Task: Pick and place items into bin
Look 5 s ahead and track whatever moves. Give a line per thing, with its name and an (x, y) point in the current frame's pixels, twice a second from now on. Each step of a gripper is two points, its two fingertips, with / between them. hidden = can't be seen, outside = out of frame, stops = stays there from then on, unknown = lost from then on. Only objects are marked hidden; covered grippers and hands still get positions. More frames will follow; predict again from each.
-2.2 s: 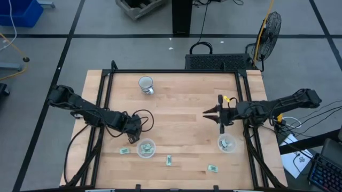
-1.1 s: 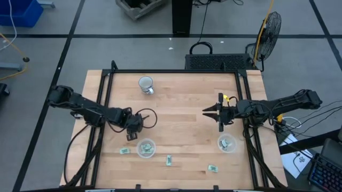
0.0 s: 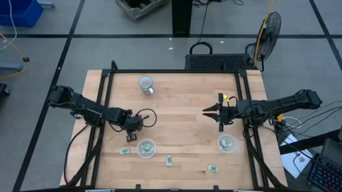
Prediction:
green wrapped candy: (213, 169) (213, 169) (213, 169) (213, 169) (213, 169) (213, 169) (213, 169) (213, 169) (213, 169) (212, 168) (213, 162)
robot's left gripper: (135, 128)/(135, 129) (141, 129)/(141, 129) (150, 147)/(150, 147) (150, 148)/(150, 151) (151, 146)/(152, 149) (156, 130)/(156, 134) (157, 126)/(158, 129) (156, 130)/(157, 133) stops
robot's right gripper: (203, 113)/(203, 110) (203, 113)/(203, 110) (203, 113)/(203, 110) (203, 113)/(203, 110) (200, 122)/(199, 118) (205, 153)/(203, 148) (212, 164)/(210, 160) (211, 169)/(209, 164) (211, 170)/(209, 166) (209, 167)/(208, 166) (205, 162)/(205, 162)

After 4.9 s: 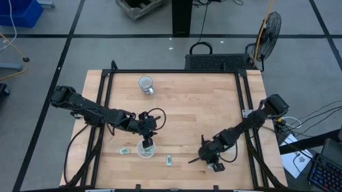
green wrapped candy: (212, 166) (218, 145) (225, 147) stops
robot's left gripper: (157, 130)/(157, 133) (157, 130)/(157, 133) (157, 129)/(157, 132) (157, 129)/(157, 132) (157, 129)/(157, 132) (152, 141)/(152, 144) (128, 149)/(129, 152) (127, 144)/(128, 148) (127, 146)/(127, 149) (128, 148)/(128, 151) (128, 149)/(128, 149)
robot's right gripper: (207, 164)/(207, 164) (212, 142)/(212, 142) (225, 140)/(225, 140) (224, 144)/(224, 142) (224, 144)/(224, 142) (202, 146)/(202, 143) (200, 144)/(199, 142) stops

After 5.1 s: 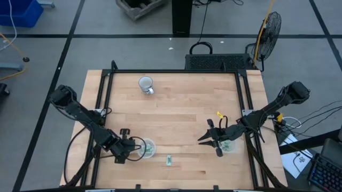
green wrapped candy: hidden hidden hidden hidden hidden (130, 153) (132, 161) (139, 154) (146, 146) stops
robot's left gripper: (130, 148)/(130, 148) (132, 149)/(132, 149) (133, 146)/(133, 149) (133, 146)/(134, 150) (133, 147)/(133, 151) (133, 149)/(133, 149) (134, 158)/(134, 158) (147, 148)/(147, 148) (146, 141)/(147, 142) stops
robot's right gripper: (199, 143)/(198, 141) (199, 143)/(198, 141) (199, 144)/(198, 141) (199, 144)/(198, 141) (199, 144)/(198, 141) (199, 144)/(198, 141) (199, 143)/(198, 141) (199, 143)/(198, 140) (197, 145)/(196, 141) (186, 157)/(184, 151) (172, 159)/(169, 153)

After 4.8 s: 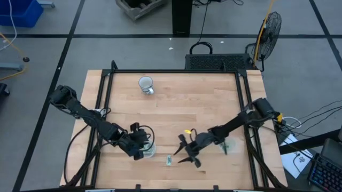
green wrapped candy: (168, 160) (168, 160) (168, 161) (167, 161) (168, 159) (183, 149) (207, 145) (224, 143) (225, 144) stops
robot's left gripper: (149, 141)/(149, 143) (149, 141)/(149, 143) (149, 141)/(149, 143) (149, 141)/(149, 143) (148, 141)/(149, 143) (148, 142)/(149, 144) (148, 142)/(149, 144) (148, 142)/(149, 144) (148, 142)/(149, 144) (148, 141)/(149, 143) (152, 129)/(152, 131)
robot's right gripper: (178, 162)/(174, 155) (171, 162)/(167, 156) (170, 161)/(166, 155) (170, 163)/(166, 157) (169, 161)/(167, 157) (181, 153)/(180, 152) (217, 138)/(217, 138) (232, 138)/(232, 138) (231, 142)/(231, 140) (232, 143)/(232, 140) (228, 138)/(227, 136)

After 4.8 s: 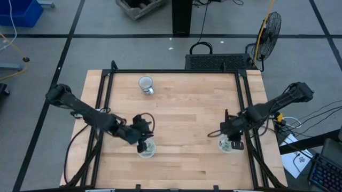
robot's left gripper: (153, 133)/(154, 136) (136, 120)/(136, 123) (126, 111)/(127, 114) (133, 110)/(133, 112) (124, 103)/(124, 105) (114, 100)/(114, 102) (125, 107)/(125, 109) (132, 110)/(132, 112) (133, 111)/(133, 113) stops
robot's right gripper: (229, 141)/(229, 138) (229, 135)/(227, 132) (240, 132)/(238, 129) (250, 133)/(247, 131) (255, 132)/(252, 129) (251, 133)/(249, 131) (240, 138)/(237, 135) (224, 132)/(222, 129) (222, 130)/(220, 127) (220, 131)/(218, 129) (219, 132)/(218, 129)

